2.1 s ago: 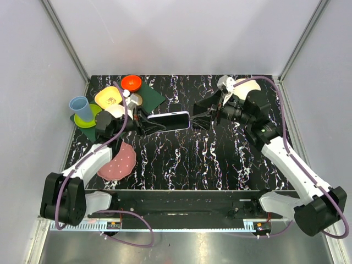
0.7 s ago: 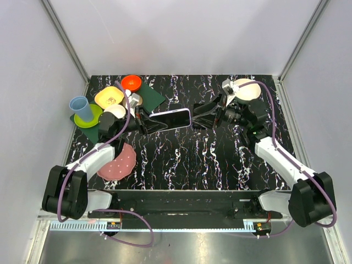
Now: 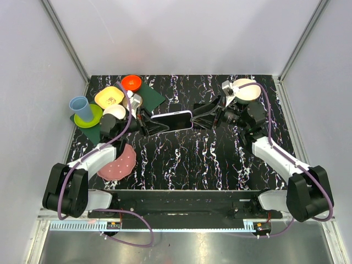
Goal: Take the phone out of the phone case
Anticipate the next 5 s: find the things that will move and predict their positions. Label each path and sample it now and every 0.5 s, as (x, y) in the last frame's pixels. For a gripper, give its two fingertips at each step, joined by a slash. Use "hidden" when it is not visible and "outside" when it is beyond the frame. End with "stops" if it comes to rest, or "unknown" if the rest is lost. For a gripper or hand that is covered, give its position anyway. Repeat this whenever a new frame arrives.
black smartphone: (172, 122) (173, 124) (174, 126) (174, 127) (174, 128) (174, 129) (174, 129) stops
lavender phone case: (172, 122) (173, 124) (174, 126) (174, 127) (174, 128) (174, 129) (174, 129) stops
robot's left gripper: (169, 125)/(169, 126) (171, 127)/(171, 128) (172, 129)/(172, 130) (172, 130)/(171, 131) (171, 130)/(171, 132) (171, 131)/(171, 133) (171, 132)/(171, 133) (171, 132)/(171, 134) stops
robot's right gripper: (191, 119)/(193, 112) (191, 117)/(192, 113) (191, 117)/(192, 115) (192, 117)/(192, 117) (192, 118)/(192, 117) stops

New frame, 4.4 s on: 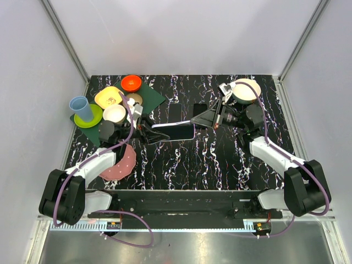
robot's right gripper: (191, 120)/(191, 120) (191, 120)/(191, 120) (199, 119)/(199, 112) (199, 130)/(199, 119) (197, 126)/(199, 116) (194, 130)/(198, 119) (192, 136)/(194, 124) (191, 139)/(192, 128) (191, 143)/(191, 135) stops

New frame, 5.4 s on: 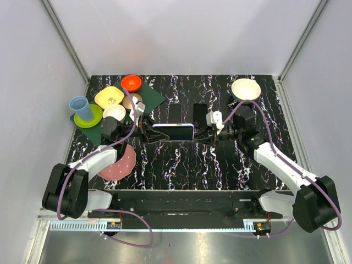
robot's right gripper: (191, 140)/(191, 138) (191, 140)/(191, 138) (191, 140)/(191, 137) (191, 140)/(191, 137) (192, 135)/(192, 132) (193, 130)/(196, 122) (195, 129)/(198, 122) stops

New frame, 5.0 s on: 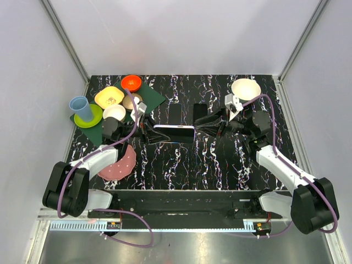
robot's right gripper: (195, 127)/(195, 122) (194, 127)/(195, 122) (193, 123)/(194, 120) (188, 126)/(190, 122) (191, 134)/(191, 125) (190, 136)/(190, 128) (186, 136)/(186, 129) (184, 138)/(184, 131) (180, 138)/(180, 131) (177, 137)/(178, 131) (176, 138)/(176, 133)

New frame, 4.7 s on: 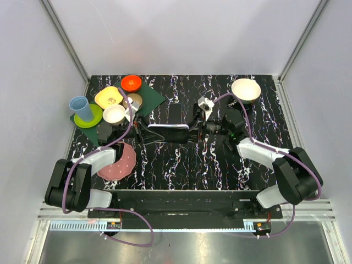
black smartphone: (168, 134) (168, 134) (168, 134) (167, 134) (167, 136) (167, 141) (167, 145) (167, 145) (168, 143) (169, 142) (169, 140)
lavender phone case: (168, 134) (168, 134) (168, 133) (167, 133) (167, 136) (167, 140) (167, 145) (167, 145) (168, 143) (169, 142) (169, 140)
robot's left gripper: (165, 135)/(165, 136) (165, 135)/(165, 136) (165, 135)/(165, 136) (165, 130)/(165, 133) (165, 125)/(165, 132) (165, 122)/(165, 132) (157, 112)/(160, 127) (147, 104)/(157, 123) (161, 116)/(167, 137) (164, 122)/(170, 143) (167, 126)/(171, 147)
robot's right gripper: (177, 138)/(177, 132) (175, 138)/(175, 135) (175, 137)/(175, 136) (175, 137)/(175, 136) (174, 139)/(174, 138) (174, 144)/(174, 143) (175, 147)/(175, 146) (174, 147)/(174, 146) (176, 144)/(177, 144) stops

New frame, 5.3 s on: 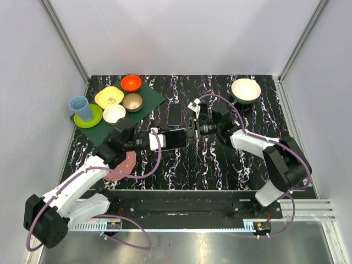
robot's left gripper: (170, 131)/(172, 152) (171, 128)/(174, 149) (171, 127)/(175, 148) (173, 129)/(176, 150) (173, 130)/(176, 149) (173, 130)/(176, 147) (175, 132)/(177, 148) (176, 132)/(178, 148) (176, 131)/(178, 148) (174, 130)/(177, 147) (173, 131)/(175, 148)

